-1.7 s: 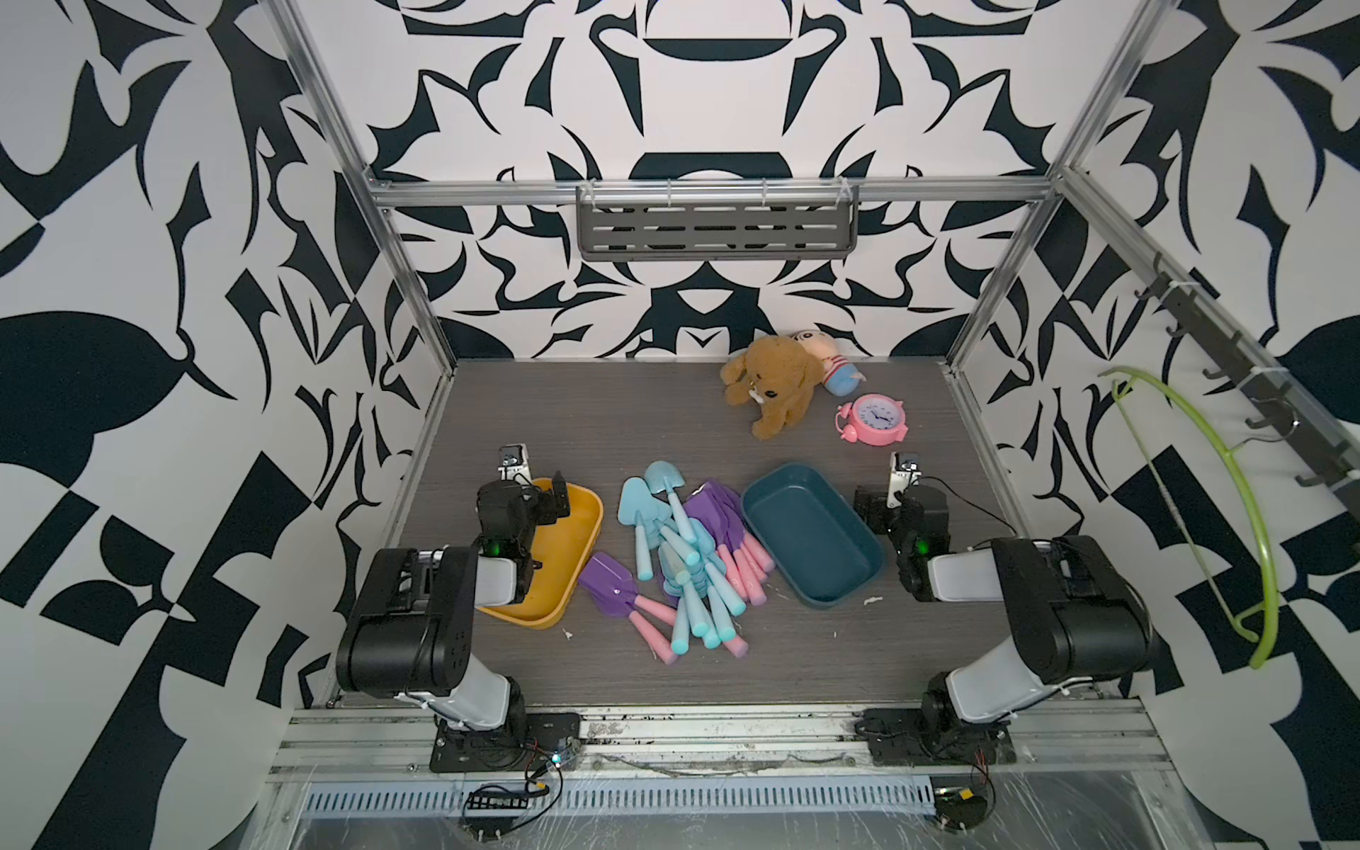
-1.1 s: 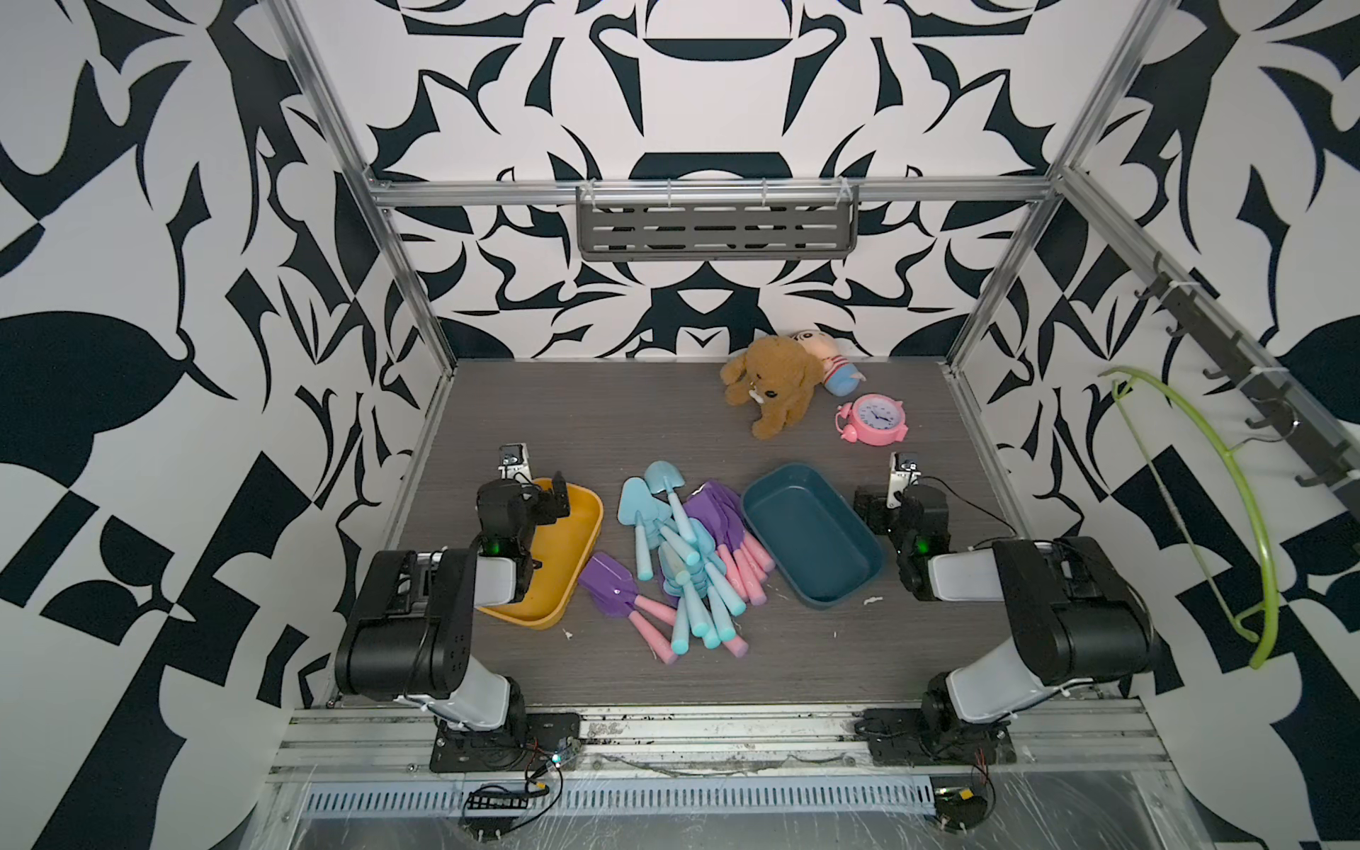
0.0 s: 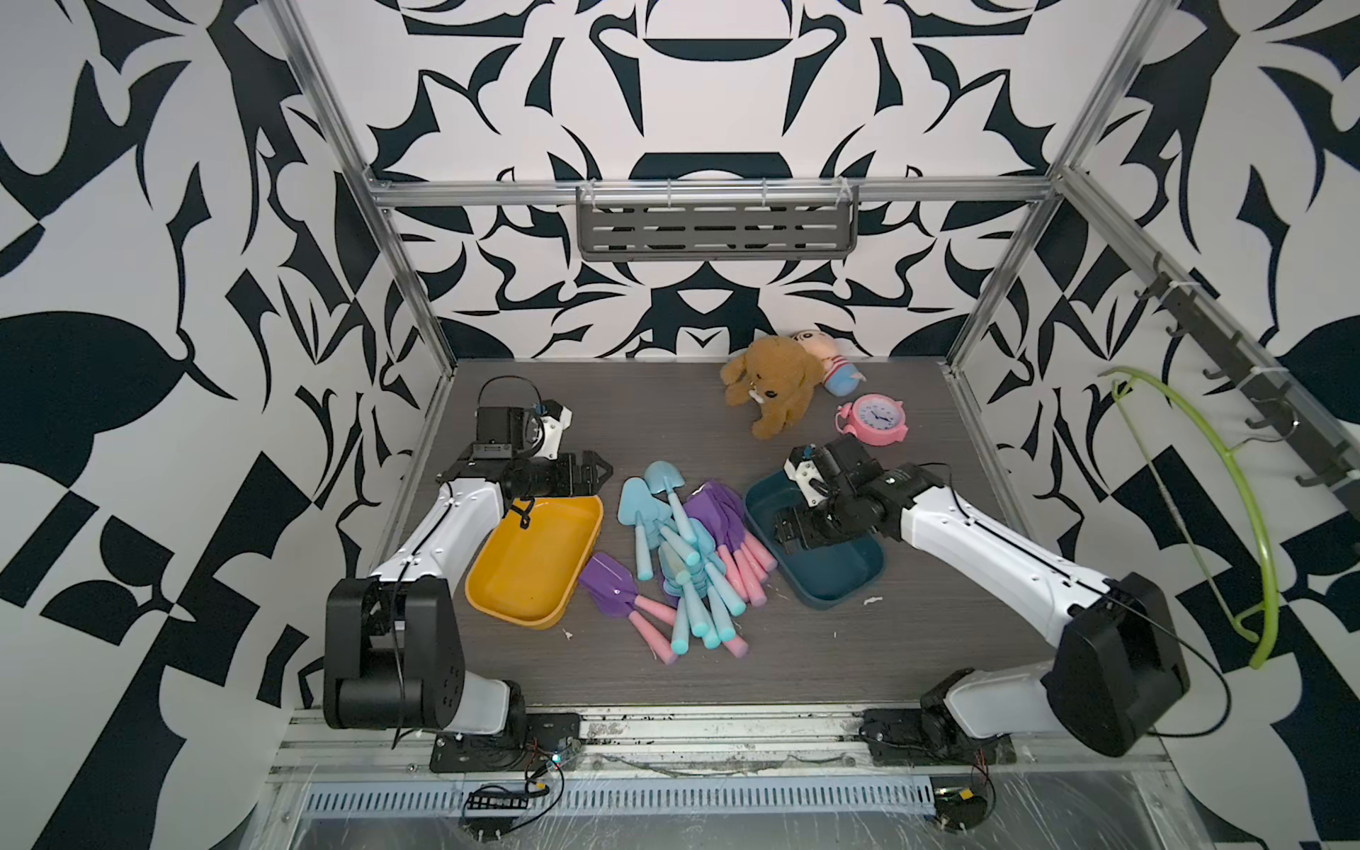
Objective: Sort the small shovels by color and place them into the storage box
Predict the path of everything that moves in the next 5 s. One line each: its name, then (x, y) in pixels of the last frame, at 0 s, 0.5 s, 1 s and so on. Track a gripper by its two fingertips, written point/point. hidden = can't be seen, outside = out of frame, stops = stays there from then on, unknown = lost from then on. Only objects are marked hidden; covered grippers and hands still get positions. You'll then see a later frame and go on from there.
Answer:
dark teal storage box: (814, 535) (816, 538) (827, 538) (850, 542) (850, 542) (850, 542) (850, 542) (857, 545) stops
light blue shovel: (676, 538) (676, 538) (676, 538) (676, 538) (676, 538) (676, 538) (676, 538) (724, 522) (718, 518) (699, 518) (701, 517)
light blue shovel: (672, 497) (672, 497) (672, 497) (672, 497) (671, 497) (669, 495) (667, 493) (673, 475) stops
light blue shovel: (640, 525) (640, 525) (640, 525) (640, 525) (639, 525) (638, 525) (638, 525) (636, 463) (633, 443) stops
robot's left gripper: (567, 473)/(609, 471) (573, 475)/(613, 472) (577, 479)/(615, 474) (579, 480)/(617, 475) (571, 476)/(608, 474) (561, 473)/(600, 471) (563, 479)/(601, 473) (562, 502)/(601, 490) (557, 518)/(599, 505) (551, 480)/(593, 470) (549, 472)/(592, 463)
robot's right gripper: (772, 537)/(813, 528) (753, 544)/(779, 542) (760, 526)/(776, 529) (788, 516)/(806, 522) (748, 475)/(769, 475) (675, 521)/(694, 516) (672, 517)/(685, 514) (679, 501)/(679, 501) (677, 491)/(683, 489) (688, 501)/(705, 496) (706, 526)/(727, 518)

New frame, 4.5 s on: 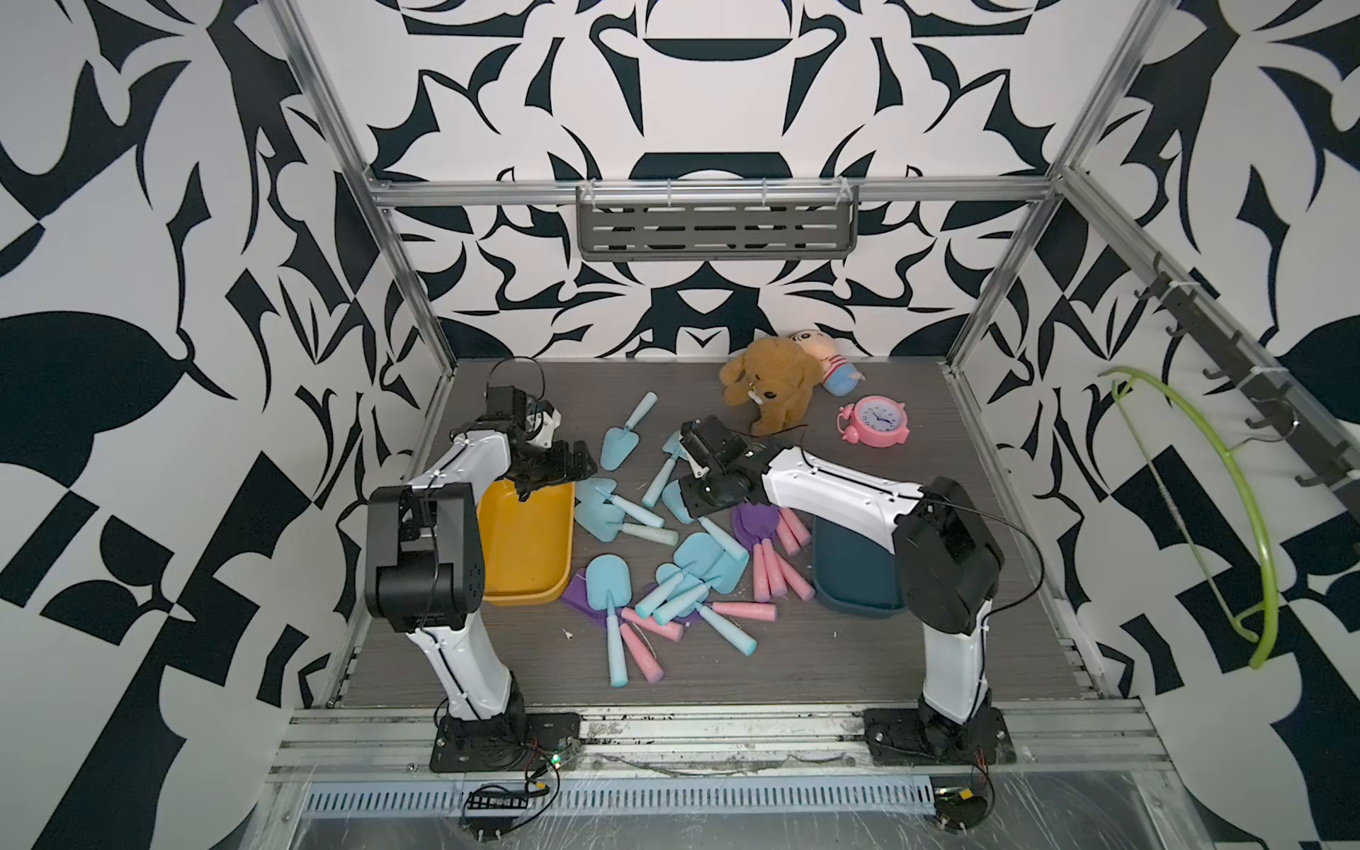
light blue shovel: (699, 518) (701, 517) (703, 513) (703, 471) (663, 475) (652, 483) (651, 496) (650, 510) (648, 525) (680, 491) (677, 482)
robot's left gripper: (551, 480)/(593, 470) (549, 472)/(592, 463) (549, 474)/(592, 463) (585, 463)/(616, 453) (621, 451)/(638, 442) (631, 452)/(632, 452) (643, 474)/(644, 475) (644, 486)/(644, 487) (642, 488)/(643, 489) (628, 473)/(646, 485) (659, 500)/(678, 514)
robot's right gripper: (688, 501)/(705, 496) (706, 526)/(727, 518) (710, 535)/(719, 531) (709, 497)/(718, 494) (654, 503)/(663, 499) (642, 497)/(658, 489) (648, 489)/(664, 474) (670, 471)/(685, 460) (654, 479)/(657, 478) (701, 458)/(702, 458) (702, 454)/(703, 455)

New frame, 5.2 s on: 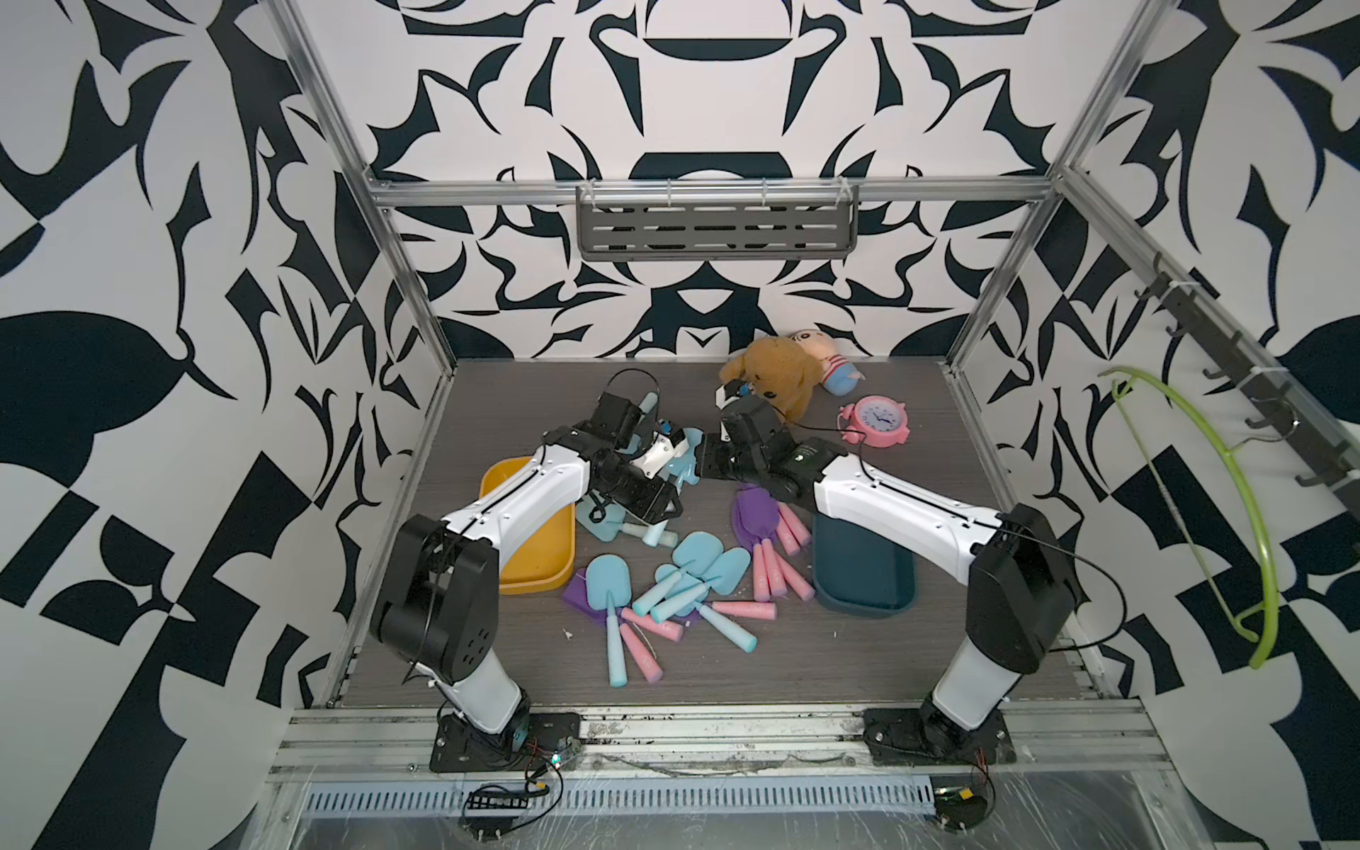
light blue shovel: (672, 480) (625, 476) (544, 503) (510, 523) stops
robot's left gripper: (661, 500)/(678, 511) (646, 496)/(650, 498) (511, 519)/(520, 519) (500, 540)/(509, 540) (497, 534)/(511, 534) (492, 530)/(512, 529) (517, 507)/(532, 505) (539, 508)/(553, 506) (531, 504)/(545, 502) (525, 493)/(551, 489) (544, 476)/(579, 470)
robot's right gripper: (698, 452)/(699, 452) (685, 447)/(702, 449) (681, 463)/(697, 465) (678, 475)/(694, 477) stops

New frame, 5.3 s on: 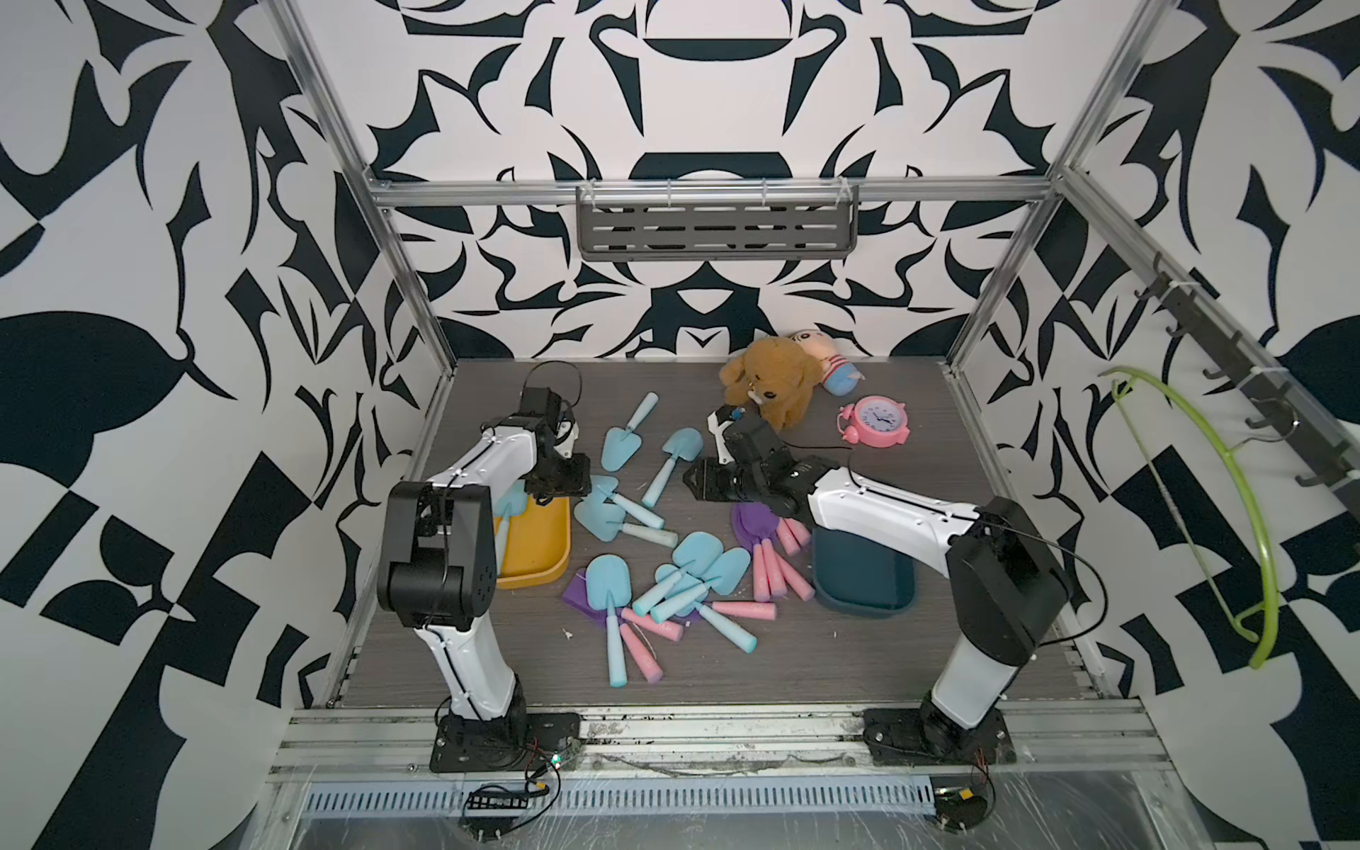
light blue shovel: (669, 465) (669, 465) (669, 465) (669, 465) (669, 465) (669, 465) (688, 456) (686, 494) (684, 521) (684, 532) (683, 539)
robot's left gripper: (563, 490)/(587, 490) (565, 491)/(573, 492) (558, 491)/(579, 493) (619, 446)/(646, 458) (647, 463)/(668, 474) (656, 473)/(664, 478) (672, 461)/(679, 467) (662, 517)/(664, 525) (662, 535)/(661, 544) stops
robot's right gripper: (686, 478)/(702, 479) (686, 478)/(702, 479) (687, 477)/(703, 478) (723, 468)/(739, 469) (741, 472)/(758, 473) (750, 474)/(767, 474) (759, 450)/(772, 445) (752, 473)/(760, 452) (752, 523)/(751, 491) (740, 503)/(739, 472) (731, 518)/(725, 489)

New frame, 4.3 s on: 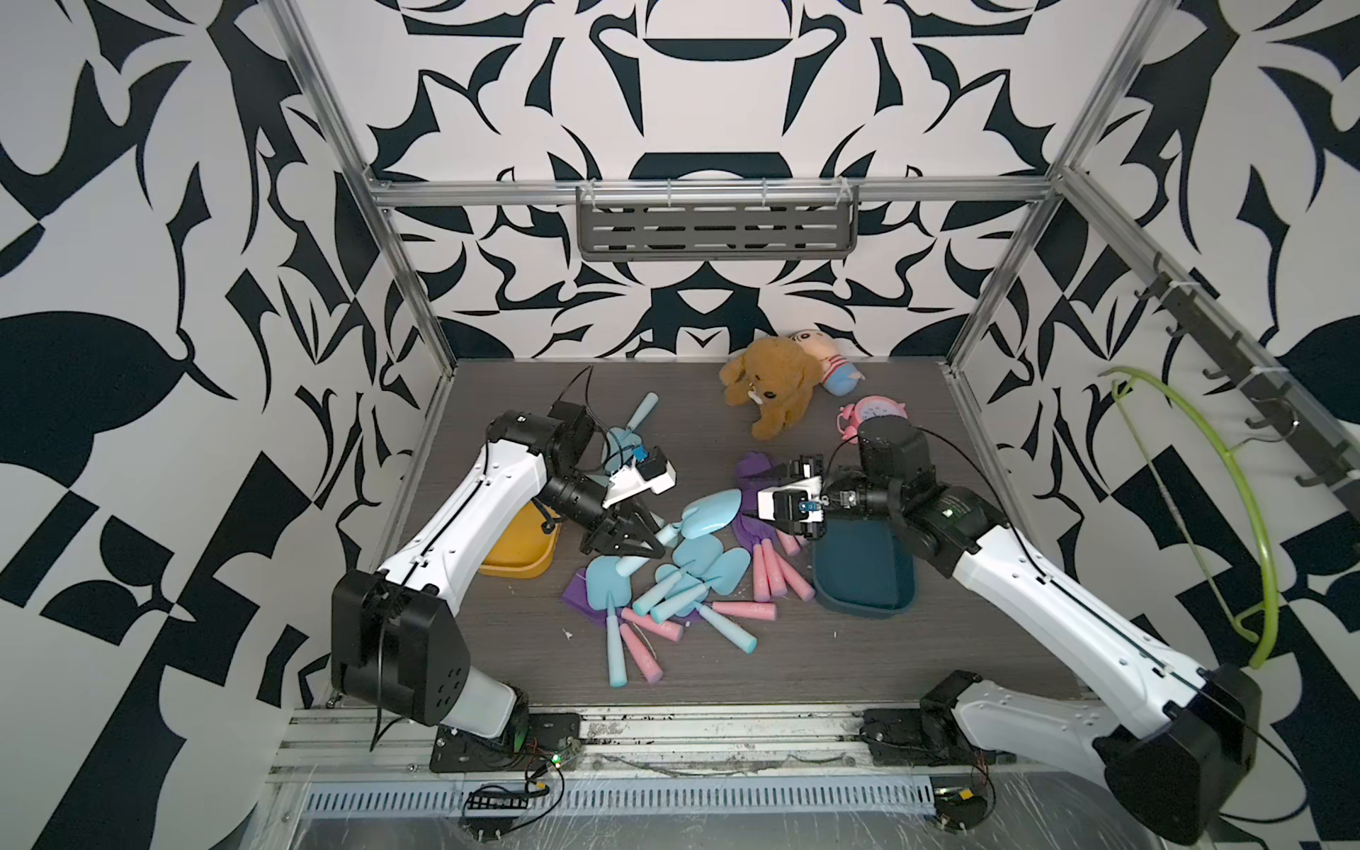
light blue shovel: (684, 529) (683, 536) (683, 543) (682, 545) (678, 528) (669, 518) (655, 504) (574, 489) (537, 496) (537, 508) (542, 516)
robot's left gripper: (662, 542)/(661, 552) (662, 544)/(661, 553) (661, 546)/(660, 555) (654, 527)/(653, 556) (631, 504)/(639, 536) (646, 513)/(654, 545) (657, 519)/(659, 525) (567, 500)/(575, 504) (525, 515)/(534, 515) (536, 523)/(547, 522) (532, 523)/(550, 522)
robot's right gripper: (744, 510)/(743, 479) (738, 509)/(733, 480) (719, 524)/(713, 504) (722, 517)/(722, 515) (710, 504)/(710, 503) (703, 493)/(703, 493) (701, 490)/(701, 490) (722, 469)/(736, 471) stops

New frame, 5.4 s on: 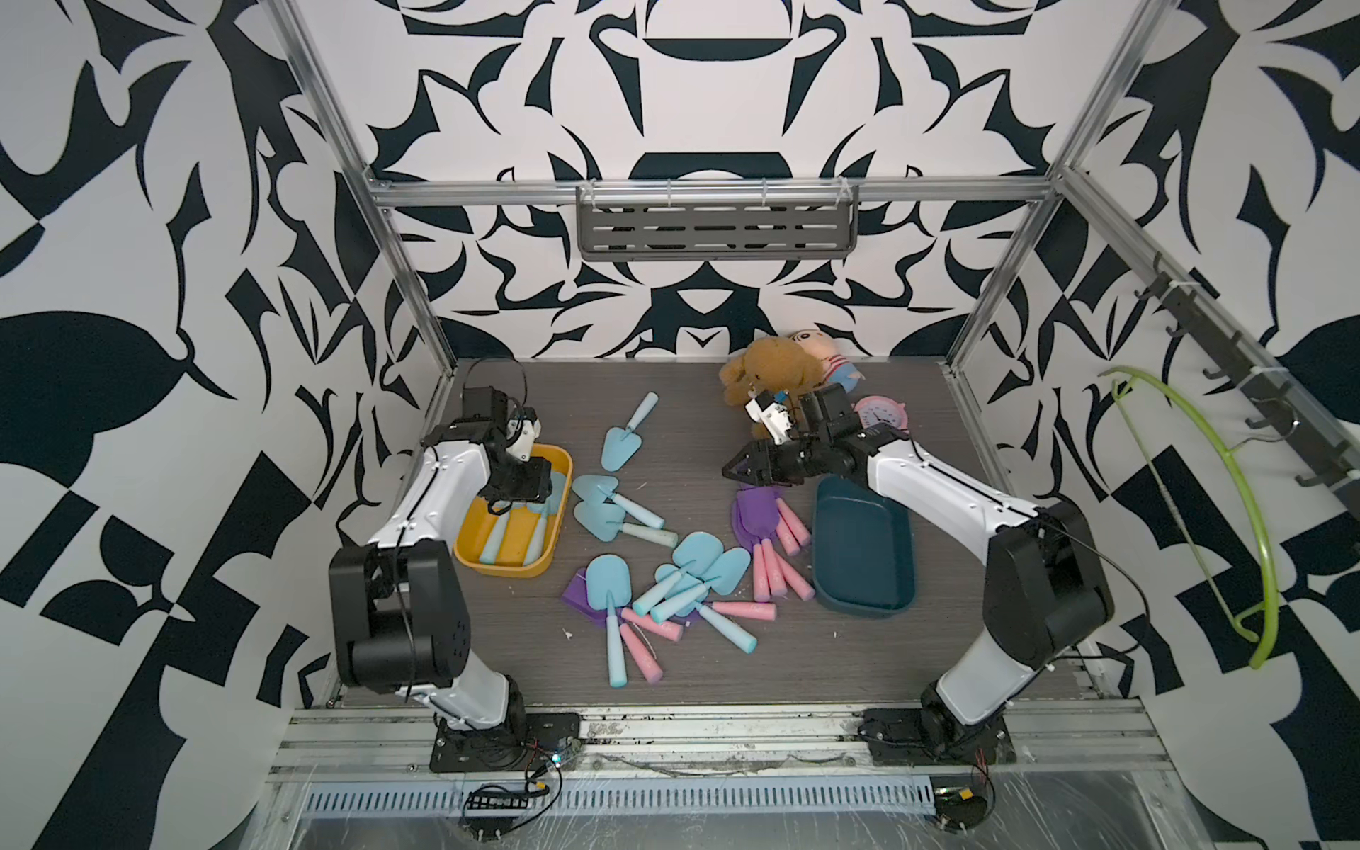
light blue shovel: (629, 433) hidden hidden hidden hidden hidden (667, 518) (670, 522) (672, 525) (672, 523) (680, 497)
robot's left gripper: (522, 490)/(549, 492) (583, 448)/(610, 461) (613, 435)/(636, 461) (615, 423)/(633, 449) (618, 431)/(624, 440) (629, 439)/(629, 439) (649, 515)/(650, 515) (655, 518)/(656, 519) (655, 520)/(656, 521) (655, 519)/(656, 520) (637, 483)/(654, 504)
robot's right gripper: (726, 472)/(739, 473) (726, 465)/(740, 465) (731, 474)/(745, 474) (732, 479)/(747, 480) (735, 477)/(751, 476) (744, 456)/(759, 449) (740, 478)/(745, 454) (725, 499)/(726, 476) (720, 500)/(721, 477) (715, 494)/(715, 487) (730, 482)/(732, 474)

